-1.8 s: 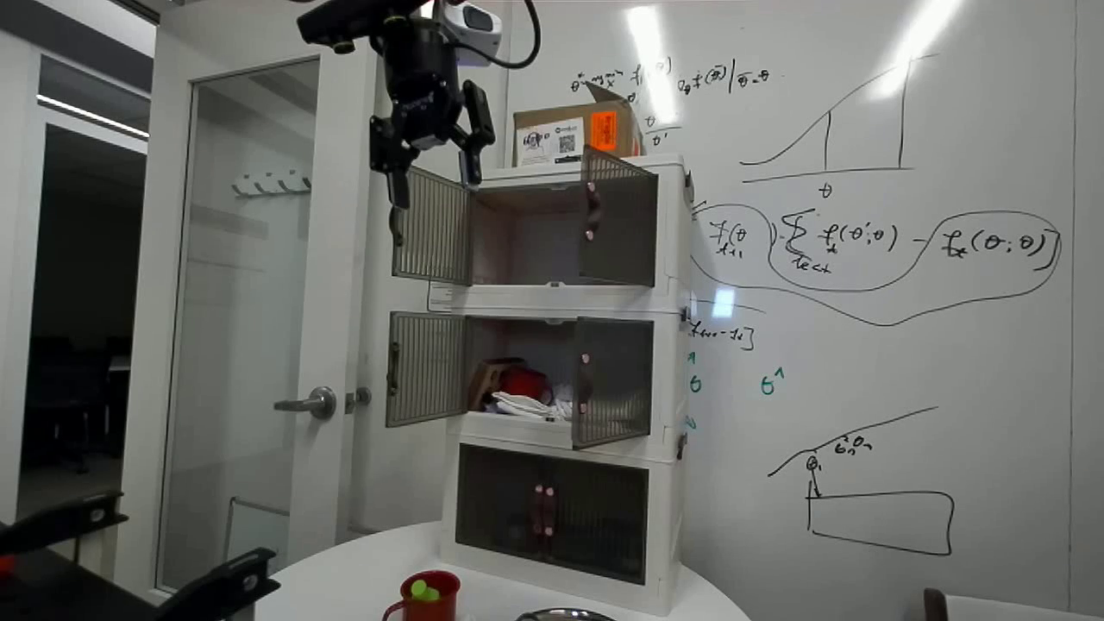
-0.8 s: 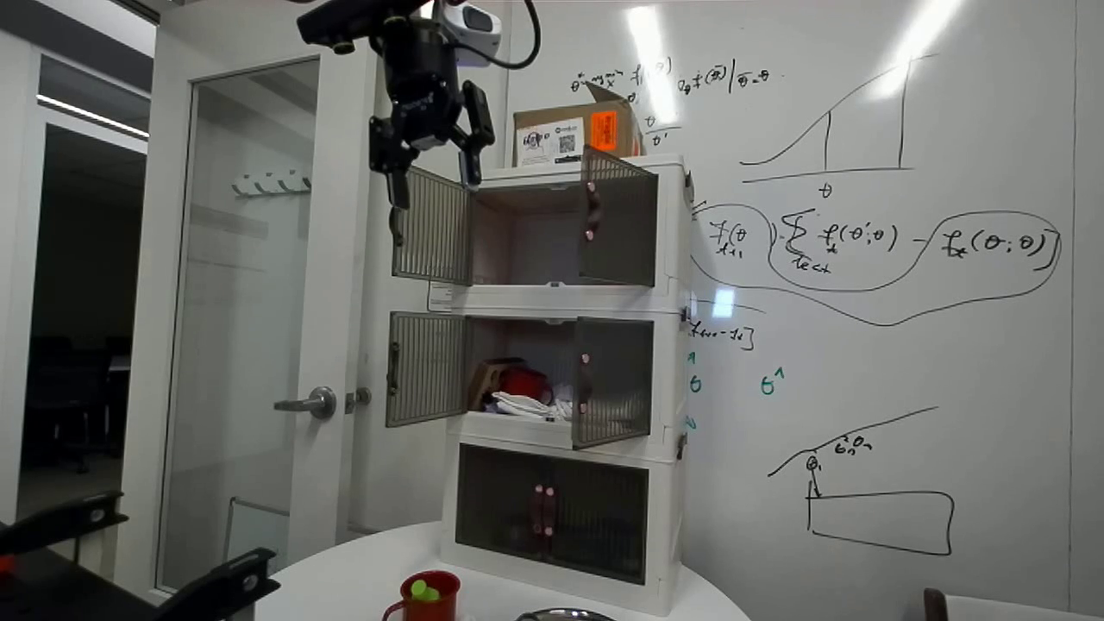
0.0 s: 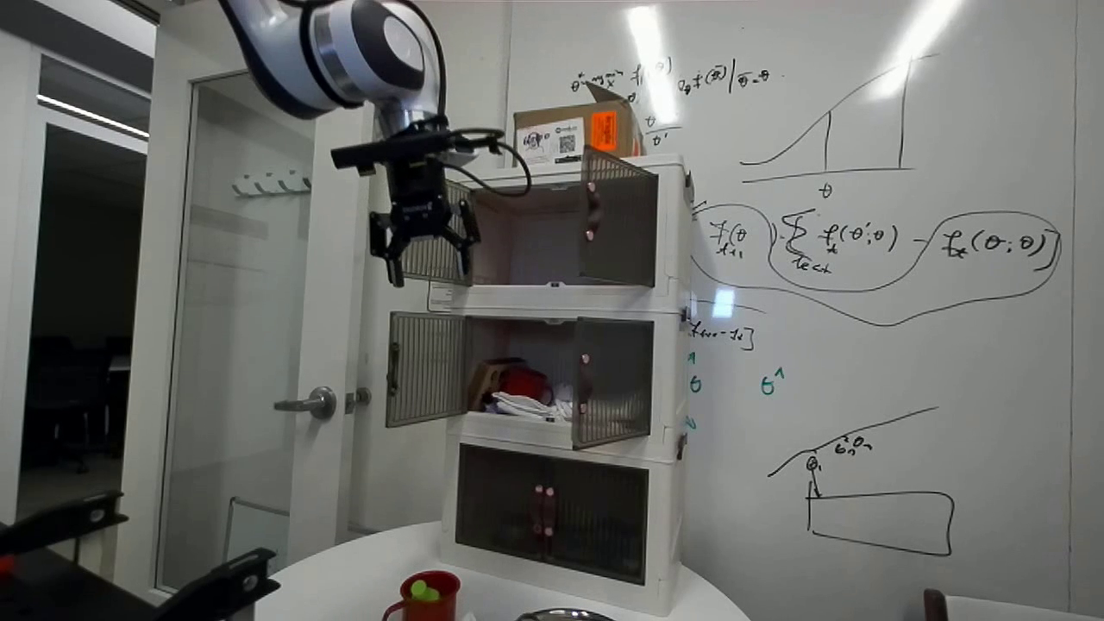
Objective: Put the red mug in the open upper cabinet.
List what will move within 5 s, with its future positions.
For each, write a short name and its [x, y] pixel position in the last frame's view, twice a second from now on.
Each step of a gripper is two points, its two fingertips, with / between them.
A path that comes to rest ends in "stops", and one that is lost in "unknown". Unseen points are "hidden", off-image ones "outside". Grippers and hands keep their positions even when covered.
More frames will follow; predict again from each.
gripper: [463, 280]/[404, 288] [467, 339]/[412, 344] [453, 394]/[399, 397] [441, 433]/[394, 432] [476, 435]/[433, 431] [477, 438]/[431, 439] [468, 491]/[417, 493] [480, 522]/[433, 518] [506, 527]/[459, 522] [500, 558]/[452, 552] [500, 561]/[451, 554]

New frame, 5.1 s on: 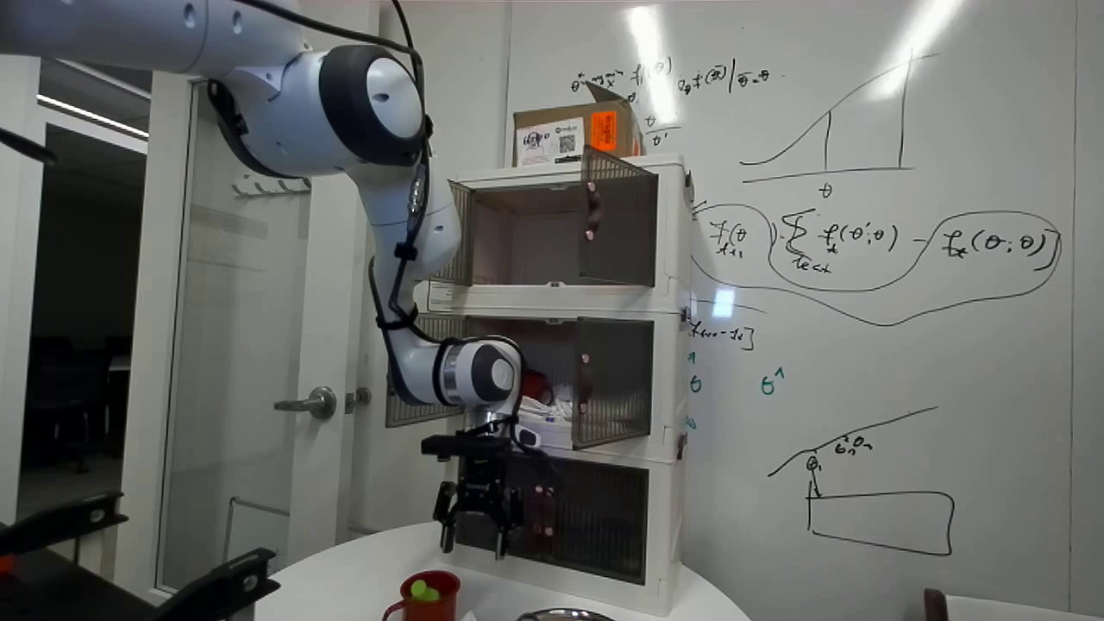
gripper: [500, 561]/[451, 554] [489, 571]/[444, 560] [501, 591]/[459, 573] [503, 601]/[463, 581] [507, 599]/[466, 579] [505, 601]/[464, 581] [500, 594]/[459, 574] [480, 602]/[438, 581] [466, 614]/[427, 595] outside/[433, 617] outside

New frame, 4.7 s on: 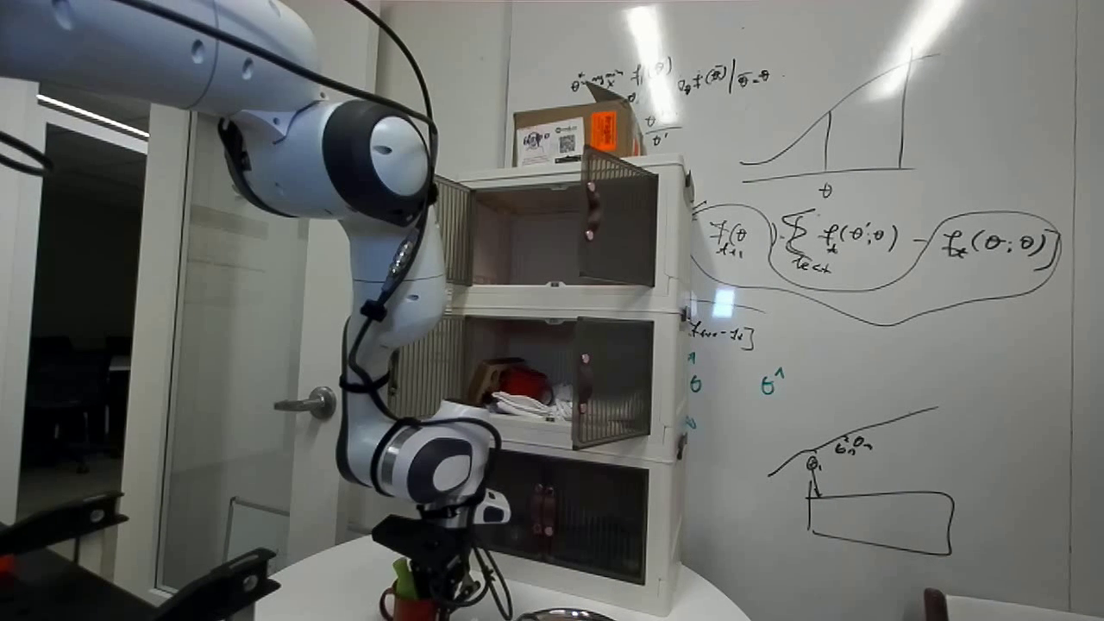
red mug with green toy inside: [416, 604] [439, 570] [463, 536] [488, 469] [505, 398] [506, 341] [504, 286] [504, 248] [510, 232] [528, 250] [531, 265]
gripper: outside outside [485, 562]/[483, 561] [508, 486]/[507, 485] [531, 410]/[530, 409] [528, 352]/[526, 352] [524, 298]/[523, 298] [520, 260]/[519, 259] [524, 242]/[524, 241] [545, 260]/[544, 259] [544, 285]/[543, 284]

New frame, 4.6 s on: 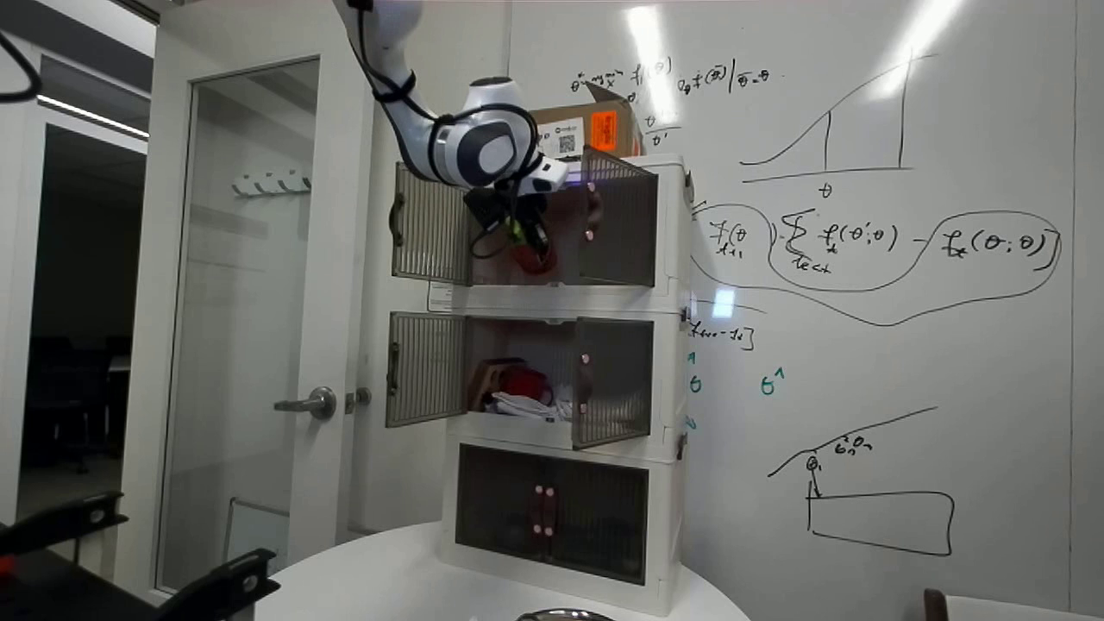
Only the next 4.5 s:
red mug with green toy inside: [531, 254] [531, 268] [531, 283] stops
gripper: [546, 266]/[546, 265] [544, 289]/[543, 288] [544, 301]/[541, 298] [551, 297]/[540, 285] [557, 286]/[542, 269] [559, 270]/[536, 256] [559, 286]/[525, 283] [568, 288]/[521, 301] [511, 297]/[465, 298] [461, 259]/[421, 252]

